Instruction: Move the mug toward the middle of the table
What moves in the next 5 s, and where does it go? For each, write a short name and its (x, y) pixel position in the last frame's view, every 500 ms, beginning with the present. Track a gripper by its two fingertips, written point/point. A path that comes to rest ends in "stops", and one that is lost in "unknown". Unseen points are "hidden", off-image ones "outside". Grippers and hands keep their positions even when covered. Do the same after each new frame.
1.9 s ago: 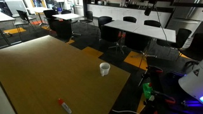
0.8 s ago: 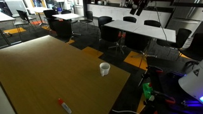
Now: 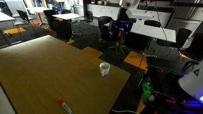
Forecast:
gripper: (122, 37)/(111, 38) (116, 45)/(106, 46) (115, 47)/(104, 48) (114, 53)/(103, 52) (111, 59)/(100, 57) (108, 62)/(98, 61) (105, 63)/(95, 62) (104, 64)/(95, 64) (104, 66)/(95, 66) (103, 68)/(96, 68) (100, 69)/(99, 69)

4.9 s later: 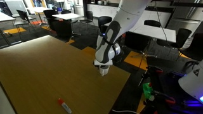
white mug: (104, 69) (103, 70) (101, 70) (98, 71) (95, 71) (93, 70) (90, 70) (87, 70) (85, 71) (83, 72) (82, 73)
gripper: (101, 68)/(98, 68) (99, 69)/(98, 69) (97, 70)/(96, 70) (94, 70)/(93, 70) (91, 70)/(90, 70) (87, 69)/(86, 70) (84, 68)/(82, 69) (83, 69)/(82, 70) (81, 70)/(80, 71) (79, 72)/(77, 73) (78, 73)/(77, 73)

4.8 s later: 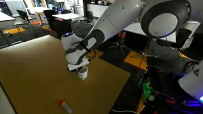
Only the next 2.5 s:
gripper: (78, 73)/(77, 73) (79, 72)/(77, 73) (81, 71)/(75, 74) (82, 69)/(73, 72) (84, 65)/(74, 69) (89, 61)/(78, 65)

